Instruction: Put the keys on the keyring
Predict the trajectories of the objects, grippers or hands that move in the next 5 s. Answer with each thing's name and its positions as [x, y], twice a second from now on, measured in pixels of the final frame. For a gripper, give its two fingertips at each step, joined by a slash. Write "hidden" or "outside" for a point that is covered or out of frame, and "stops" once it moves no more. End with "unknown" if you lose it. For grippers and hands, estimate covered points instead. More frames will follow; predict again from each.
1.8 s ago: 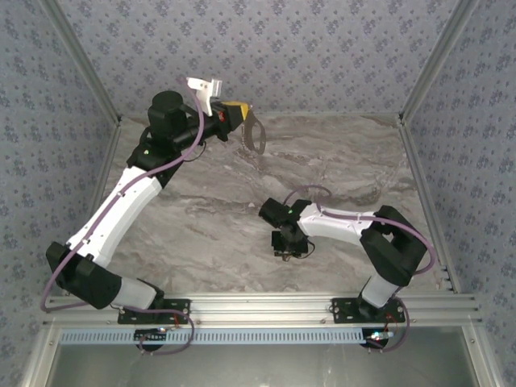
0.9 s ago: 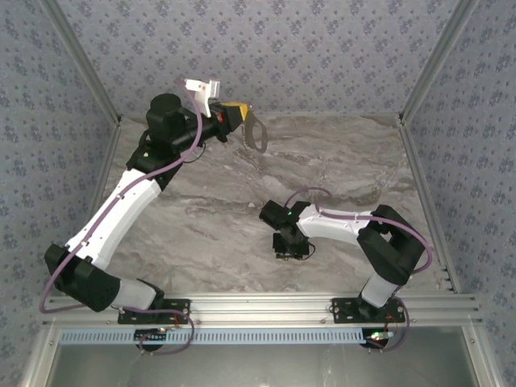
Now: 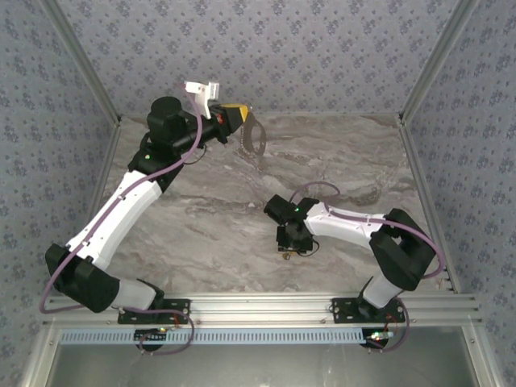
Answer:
keyring with metal plate: [253, 132] [253, 132] [254, 132] [255, 132] [258, 130] [261, 128] [269, 130] [282, 136] stops
key with yellow tag: [288, 254] [288, 254] [288, 254] [290, 242] [295, 210] [299, 177] [303, 142] [303, 111] [291, 112] [283, 114] [283, 115]
robot's left gripper: [245, 108]/[245, 108] [245, 109]/[245, 109] [245, 109]/[245, 109] [245, 109]/[245, 109] [246, 110]/[246, 110] [250, 108]/[250, 108] [265, 102]/[265, 102] [278, 108]/[278, 108] stops
robot's right gripper: [286, 248]/[296, 249] [287, 250]/[295, 251] [287, 250]/[293, 251] [291, 255]/[293, 255] [292, 240]/[293, 240] [298, 195]/[299, 195] [311, 131]/[311, 131] [312, 100]/[312, 100] [295, 101]/[296, 101] [285, 107]/[285, 107] [286, 107]/[286, 107]

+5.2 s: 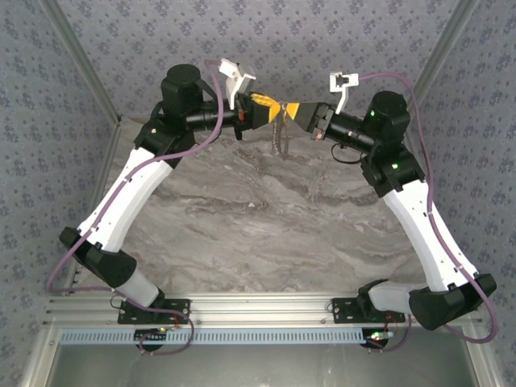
keyring with metal plate: [280, 133] [281, 134] [279, 137] [281, 136] [284, 136] [283, 136] [284, 130] [285, 123] [285, 117] [285, 113] [280, 113]
key with yellow tag: [285, 115] [287, 114] [284, 115] [286, 114] [288, 115] [287, 120] [289, 118] [291, 112] [291, 106] [290, 100] [287, 98]
robot's left gripper: [279, 107]/[279, 107] [280, 108]/[280, 108] [281, 109]/[281, 109] [281, 110]/[281, 110] [280, 110]/[280, 110] [279, 107]/[279, 107] [280, 101]/[280, 101] [284, 94]/[284, 94] [282, 85]/[282, 85] stops
robot's right gripper: [289, 107]/[289, 107] [291, 104]/[291, 104] [286, 106]/[286, 106] [290, 106]/[291, 106] [294, 107]/[295, 107] [290, 112]/[290, 112] [316, 102]/[318, 105] [307, 85]/[307, 86] [295, 85]/[295, 86] [291, 84]/[290, 85] [287, 83]/[287, 83]

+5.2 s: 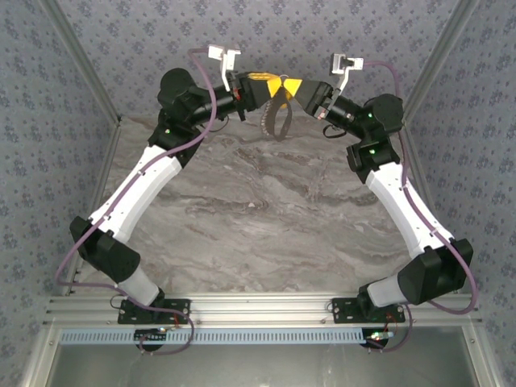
keyring with metal plate: [277, 111] [283, 111] [284, 120] [281, 132] [271, 139] [270, 138] [269, 137] [282, 131] [279, 119] [279, 117] [280, 115]
key with yellow tag: [285, 98] [293, 97] [291, 114] [286, 122] [279, 125] [277, 124] [275, 123] [283, 121] [285, 106] stops
robot's left gripper: [279, 81]/[279, 81] [273, 78]/[276, 82] [263, 83]/[269, 92] [269, 98]/[274, 107] [270, 100]/[274, 109] [275, 102]/[276, 109] [278, 104]/[278, 106] [279, 101]/[279, 101] [280, 89]/[280, 89] [279, 82]/[279, 82] [279, 81]/[279, 81]
robot's right gripper: [286, 82]/[286, 82] [295, 80]/[295, 80] [294, 99]/[294, 99] [291, 109]/[291, 109] [283, 112]/[283, 111] [282, 110]/[282, 110] [280, 109]/[280, 109] [284, 102]/[286, 102] [295, 95]/[295, 96] [286, 95]/[285, 95] [283, 96]/[283, 96]

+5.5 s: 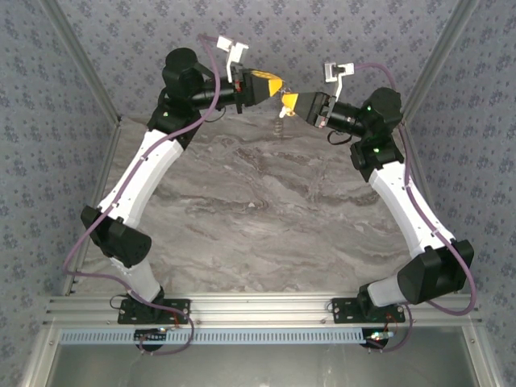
keyring with metal plate: [281, 113] [278, 111] [275, 108] [272, 105] [270, 103] [268, 100] [271, 105] [286, 121] [288, 130] [278, 134] [276, 135]
key with yellow tag: [286, 106] [282, 101] [278, 96] [276, 94] [276, 93] [275, 92] [275, 93] [288, 111] [294, 120] [287, 121] [283, 122]
robot's left gripper: [280, 82]/[280, 82] [278, 80]/[278, 80] [275, 73]/[275, 73] [273, 68]/[273, 68] [272, 70]/[272, 70] [271, 69]/[271, 69] [271, 69]/[271, 69] [265, 74]/[271, 80] [268, 87]/[271, 95] [276, 98]/[279, 105] [280, 101]/[282, 107]
robot's right gripper: [284, 99]/[284, 99] [275, 103]/[275, 103] [286, 102]/[286, 104] [309, 79]/[309, 81] [286, 71]/[286, 73] [279, 69]/[280, 71] [277, 71]/[277, 71] [289, 92]/[290, 92] [294, 104]/[295, 104] [289, 103]/[289, 103] [285, 101]/[286, 101]

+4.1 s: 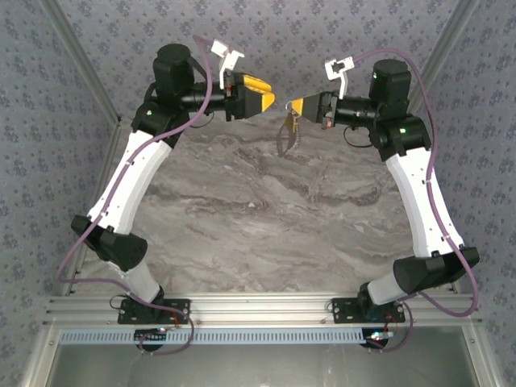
keyring with metal plate: [288, 131] [276, 135] [276, 135] [281, 129] [286, 123] [286, 117] [283, 115] [281, 111] [279, 106] [277, 102] [274, 98]
key with yellow tag: [294, 122] [285, 121] [283, 122] [285, 118] [288, 114] [289, 106] [287, 105] [285, 100] [283, 95] [281, 90] [279, 88]
robot's left gripper: [270, 90]/[273, 98] [277, 99]/[280, 106] [281, 101]/[282, 107] [283, 101]/[283, 101] [284, 95]/[284, 95] [284, 85]/[284, 85] [284, 83]/[284, 83] [282, 82]/[282, 82] [279, 80]/[279, 80] [277, 71]/[277, 71] [275, 66]/[275, 66]
robot's right gripper: [293, 105]/[294, 105] [288, 102]/[288, 102] [285, 101]/[285, 101] [285, 100]/[286, 100] [306, 96]/[309, 96] [296, 97]/[299, 96] [286, 99]/[289, 99] [286, 100]/[286, 100] [273, 103]/[274, 103] [307, 92]/[309, 92] [295, 73]/[297, 74]

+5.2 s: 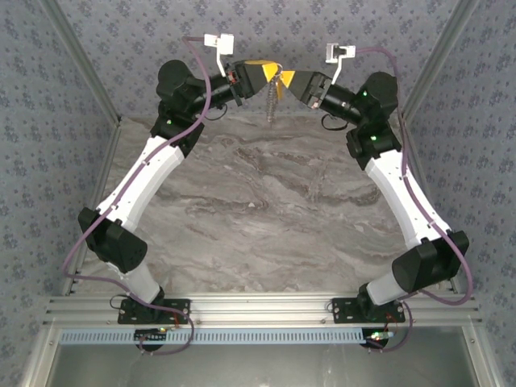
keyring with metal plate: [272, 97] [277, 99] [276, 101] [275, 103] [273, 106] [289, 117] [281, 129] [277, 131] [277, 130] [284, 126] [286, 124]
key with yellow tag: [279, 88] [279, 88] [280, 90] [282, 91] [283, 93] [294, 108] [292, 117] [289, 118] [289, 118] [291, 112] [291, 108]
robot's left gripper: [275, 66]/[275, 66] [275, 65]/[275, 65] [276, 67]/[276, 67] [277, 69]/[277, 69] [277, 70]/[279, 72] [269, 71]/[273, 79] [276, 90]/[278, 96] [280, 96]/[281, 101] [285, 99]/[285, 100] [286, 95]/[286, 95] [287, 88]/[287, 88]
robot's right gripper: [282, 74]/[283, 75] [282, 72]/[284, 73] [286, 73]/[287, 73] [281, 73]/[282, 73] [283, 75]/[283, 75] [293, 92]/[293, 92] [290, 102]/[290, 102] [287, 103]/[287, 102] [287, 102]/[287, 102] [301, 96]/[305, 95] [296, 97]/[300, 95]

